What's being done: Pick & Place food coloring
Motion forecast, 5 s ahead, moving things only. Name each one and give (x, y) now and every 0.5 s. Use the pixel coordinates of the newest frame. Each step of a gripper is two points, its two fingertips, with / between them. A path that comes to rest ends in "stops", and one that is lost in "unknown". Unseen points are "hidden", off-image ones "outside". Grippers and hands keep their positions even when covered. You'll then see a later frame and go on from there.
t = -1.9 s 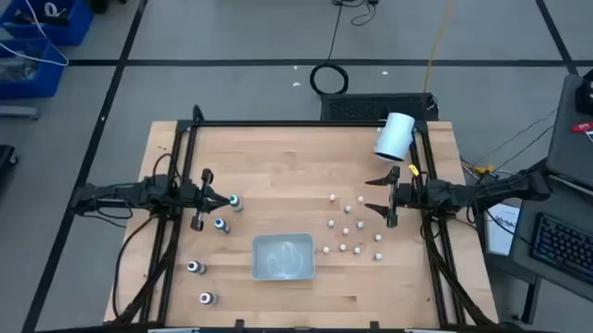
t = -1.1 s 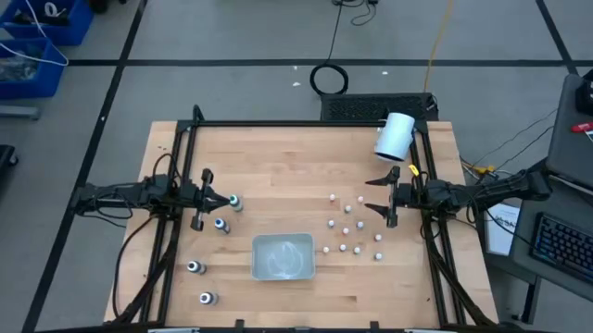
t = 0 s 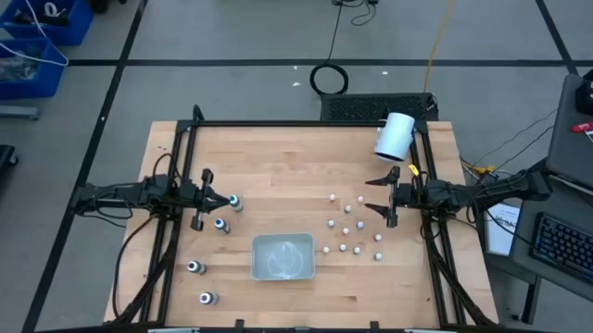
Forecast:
robot's right gripper: (363, 204)/(365, 185) (363, 204)/(365, 185) (363, 204)/(365, 185) (363, 204)/(365, 185) (363, 203)/(365, 183) (365, 201)/(366, 182) (365, 200)/(366, 182) (361, 193)/(366, 175) (351, 213)/(352, 194) (354, 196)/(360, 179) (355, 202)/(361, 186)

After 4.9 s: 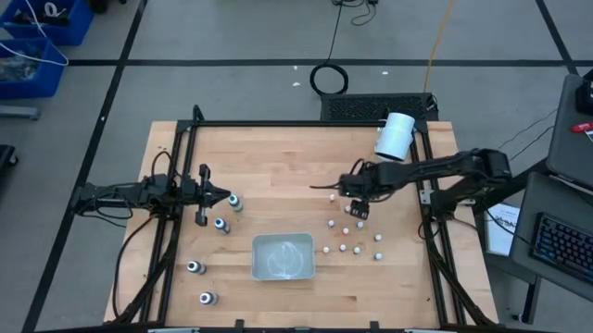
robot's right gripper: (356, 200)/(361, 183) (360, 203)/(366, 187) (358, 202)/(364, 186) (358, 198)/(363, 185) (358, 199)/(362, 190) (362, 200)/(365, 192) (361, 199)/(364, 193) (358, 200)/(362, 190) (358, 198)/(360, 192) (358, 195)/(358, 192) (329, 201)/(329, 198)

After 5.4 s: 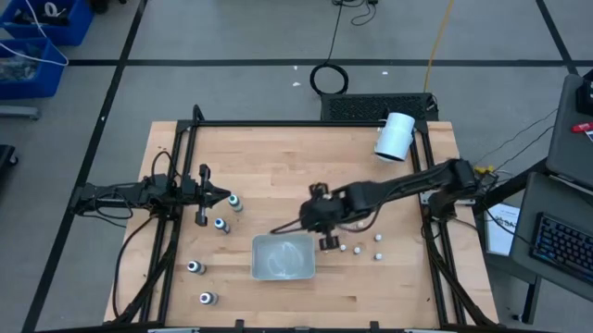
robot's right gripper: (309, 224)/(308, 221) (289, 264)/(288, 260) (296, 265)/(294, 262) (300, 259)/(299, 257) (299, 256)/(298, 254) (298, 257)/(296, 253) (298, 258)/(296, 253) (297, 257)/(294, 250) (324, 222)/(323, 213) (328, 249)/(326, 238) (324, 253)/(322, 242)

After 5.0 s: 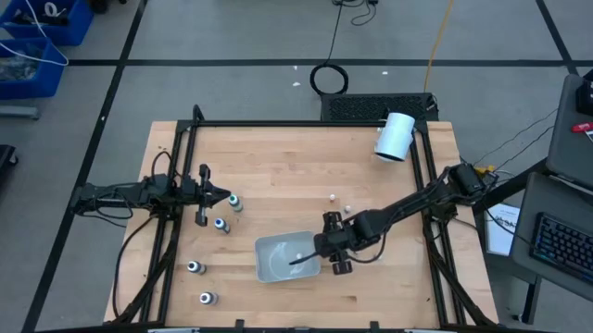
robot's right gripper: (324, 253)/(322, 242) (325, 254)/(323, 243) (323, 254)/(321, 244) (323, 253)/(321, 247) (321, 250)/(321, 247) (309, 242)/(308, 240) (280, 261)/(278, 258) (280, 262)/(278, 260) (281, 266)/(279, 263) (281, 269)/(279, 267) (282, 269)/(276, 259)

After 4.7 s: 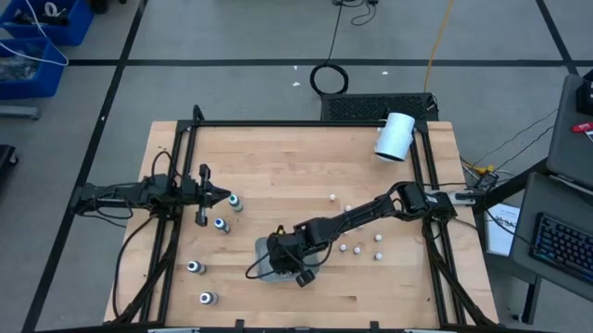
robot's right gripper: (281, 270)/(278, 266) (288, 263)/(282, 252) (337, 241)/(337, 229) (342, 247)/(341, 236) (340, 252)/(339, 241) (340, 251)/(339, 241) (341, 248)/(341, 244) (338, 251)/(338, 248) (313, 242)/(312, 239) (292, 243)/(291, 241) (285, 250)/(284, 248)

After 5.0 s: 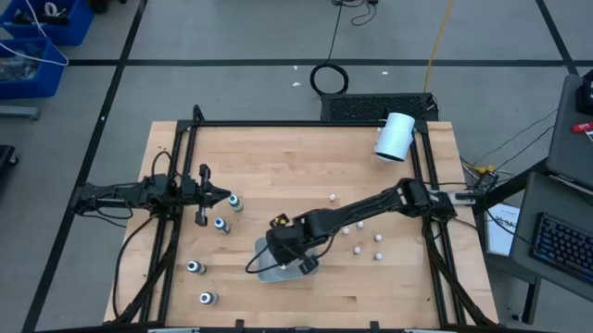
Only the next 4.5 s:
robot's right gripper: (285, 250)/(284, 248) (290, 252)/(289, 250) (290, 252)/(288, 250) (290, 253)/(287, 249) (288, 247)/(285, 241) (347, 254)/(346, 246) (374, 259)/(378, 252) stops

